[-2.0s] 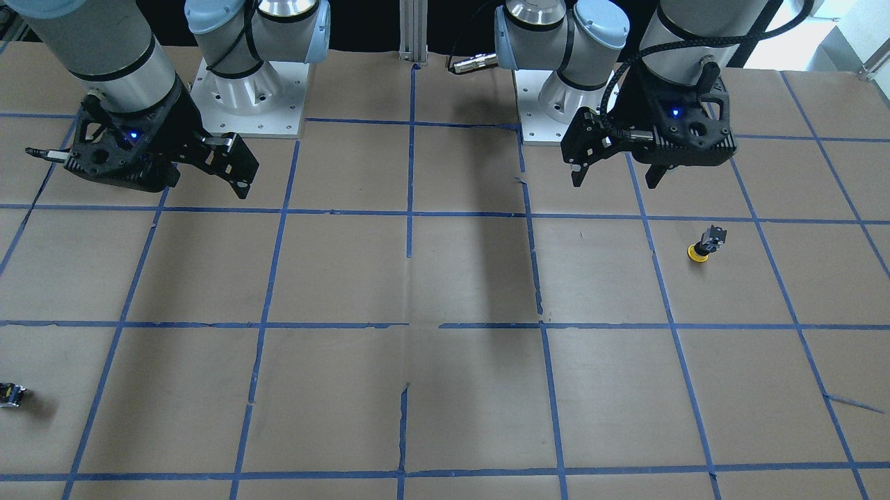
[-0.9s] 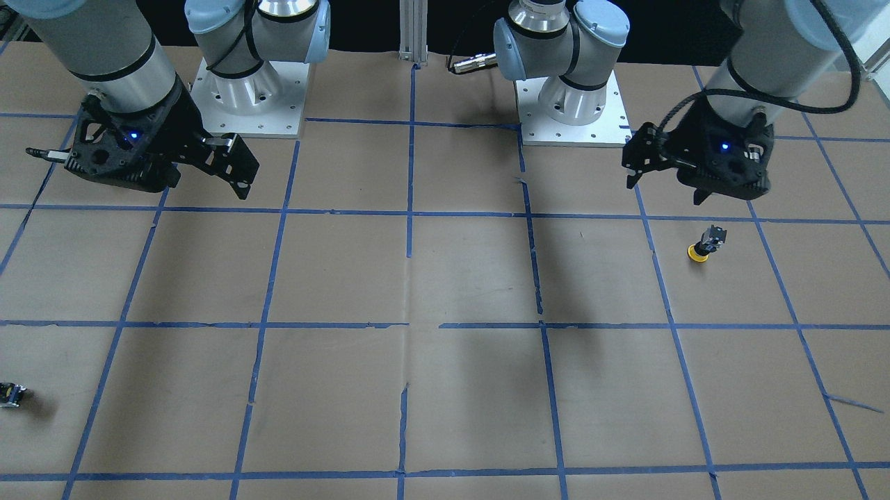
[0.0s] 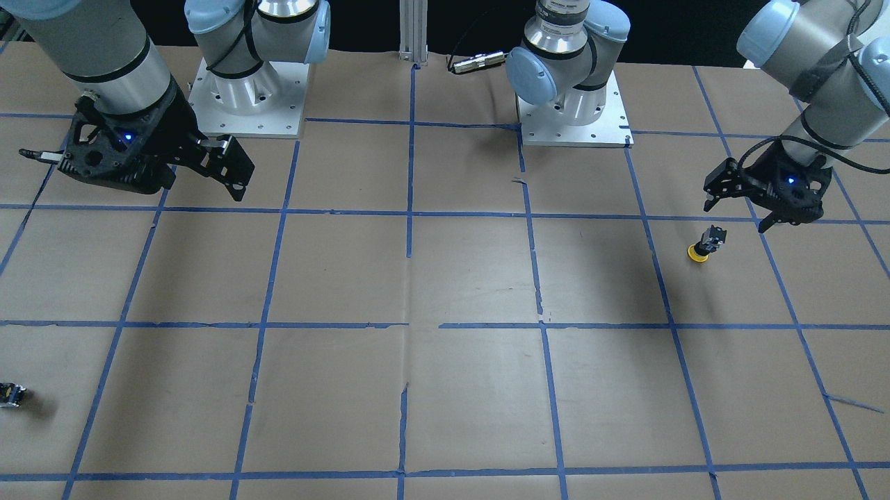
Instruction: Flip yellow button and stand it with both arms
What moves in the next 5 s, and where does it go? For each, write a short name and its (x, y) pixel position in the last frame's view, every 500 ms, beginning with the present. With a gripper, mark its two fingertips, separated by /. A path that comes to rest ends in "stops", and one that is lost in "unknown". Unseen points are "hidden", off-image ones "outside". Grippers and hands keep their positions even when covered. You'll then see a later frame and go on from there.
yellow push button: (708, 244) (708, 244) (708, 244) (708, 244) (708, 244) (708, 244) (704, 242) (637, 223) (550, 186) (450, 139) (405, 94)
robot's left gripper: (756, 228)/(707, 209) (750, 236)/(701, 220) (737, 236)/(692, 221) (735, 241)/(693, 228) (728, 244)/(693, 232) (720, 242)/(695, 234) (715, 241)/(699, 236) (660, 227)/(645, 218) (559, 196)/(546, 184) (466, 143)/(455, 126) (411, 86)/(404, 64)
robot's right gripper: (238, 193)/(174, 182) (236, 169)/(172, 156) (238, 162)/(175, 150) (242, 162)/(179, 151) (241, 152)/(177, 141) (241, 147)/(176, 137) (242, 148)/(178, 138) (240, 147)/(177, 136) (260, 156)/(209, 137) (282, 160)/(266, 132) (295, 145)/(290, 113)

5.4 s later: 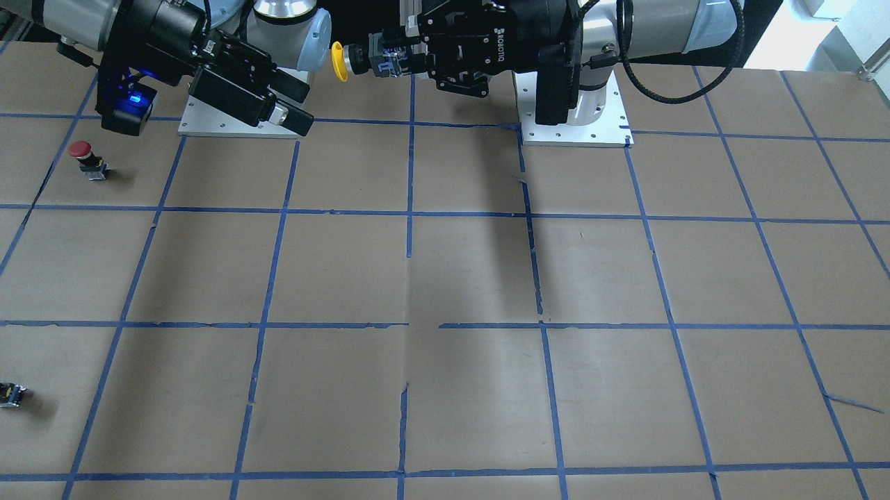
yellow push button: (373, 60) (368, 60) (363, 61) (362, 61) (362, 60) (362, 60) (362, 59) (343, 68) (320, 80) (281, 105) (228, 144)
robot's left gripper: (389, 67)/(381, 43) (381, 72)/(374, 50) (379, 67)/(372, 45) (378, 64)/(372, 42) (379, 67)/(372, 45) (379, 68)/(372, 46) (378, 66)/(371, 43) (385, 75)/(373, 32) (408, 112)/(383, 58) (434, 148)/(397, 109) (501, 187)/(449, 174)
robot's right gripper: (308, 126)/(305, 96) (327, 109)/(321, 79) (335, 99)/(329, 68) (338, 93)/(333, 63) (339, 87)/(335, 57) (342, 89)/(339, 61) (348, 85)/(346, 70) (349, 84)/(347, 70) (333, 93)/(333, 78) (268, 127)/(272, 112) (223, 162)/(219, 150)

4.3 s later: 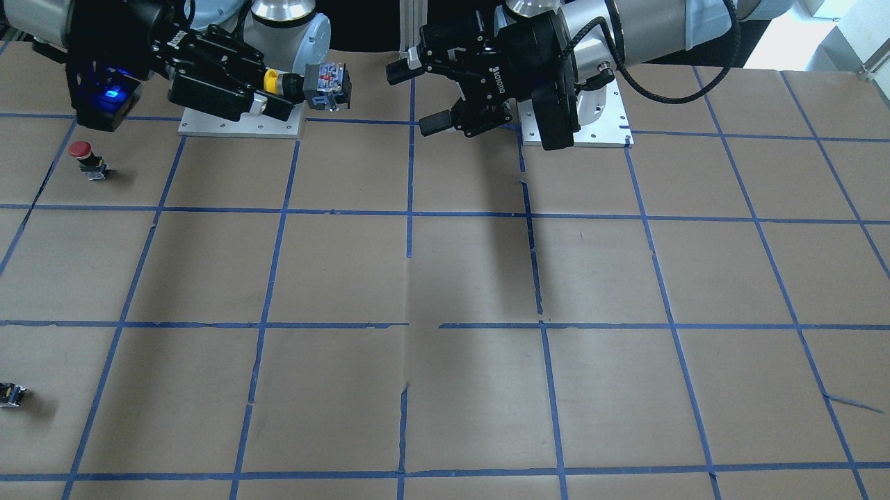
yellow push button: (307, 86) (254, 125) (201, 164) (140, 202) (94, 230) (51, 257) (32, 275) (29, 281) (37, 280) (43, 280) (48, 279)
robot's left gripper: (418, 127)/(388, 80) (465, 176)/(419, 151) (540, 194)/(485, 191) (616, 164)/(551, 167) (641, 151)/(573, 157) (621, 151)/(555, 153) (623, 153)/(557, 149) (626, 153)/(560, 149) stops
robot's right gripper: (301, 108)/(304, 93) (245, 146)/(246, 132) (195, 178)/(186, 168) (130, 213)/(109, 207) (82, 257)/(54, 254) (49, 267)/(19, 267) (32, 281)/(3, 281) (31, 288)/(2, 287) (40, 286)/(13, 285) (46, 285)/(19, 284) (50, 283)/(24, 283)

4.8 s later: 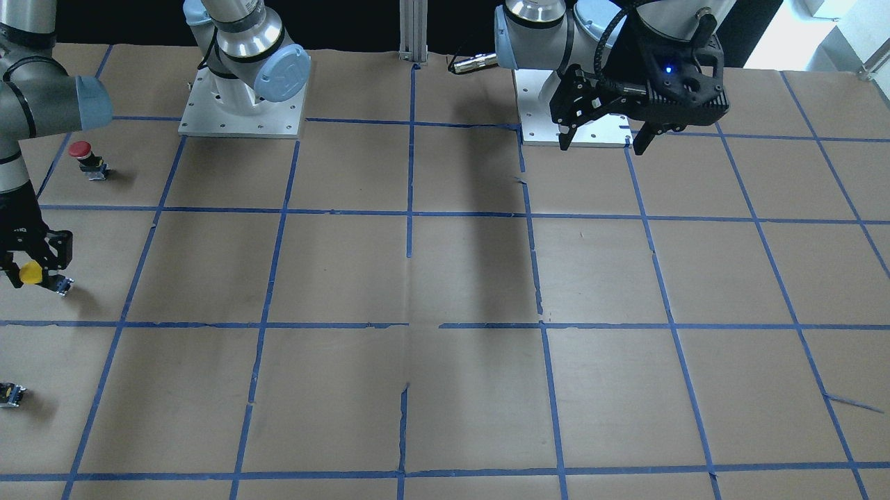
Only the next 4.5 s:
robot's left gripper: (633, 151)/(566, 146) (633, 153)/(565, 149) (634, 154)/(567, 150) (641, 154)/(573, 150) (651, 152)/(583, 149) (652, 150)/(584, 148) stops
robot's right gripper: (47, 284)/(21, 284) (55, 281)/(28, 281) (65, 275)/(11, 272) (50, 259)/outside (36, 227)/outside (58, 204)/outside (152, 189)/(88, 175) (238, 146)/(170, 134) (258, 140)/(192, 130) (243, 144)/(177, 131)

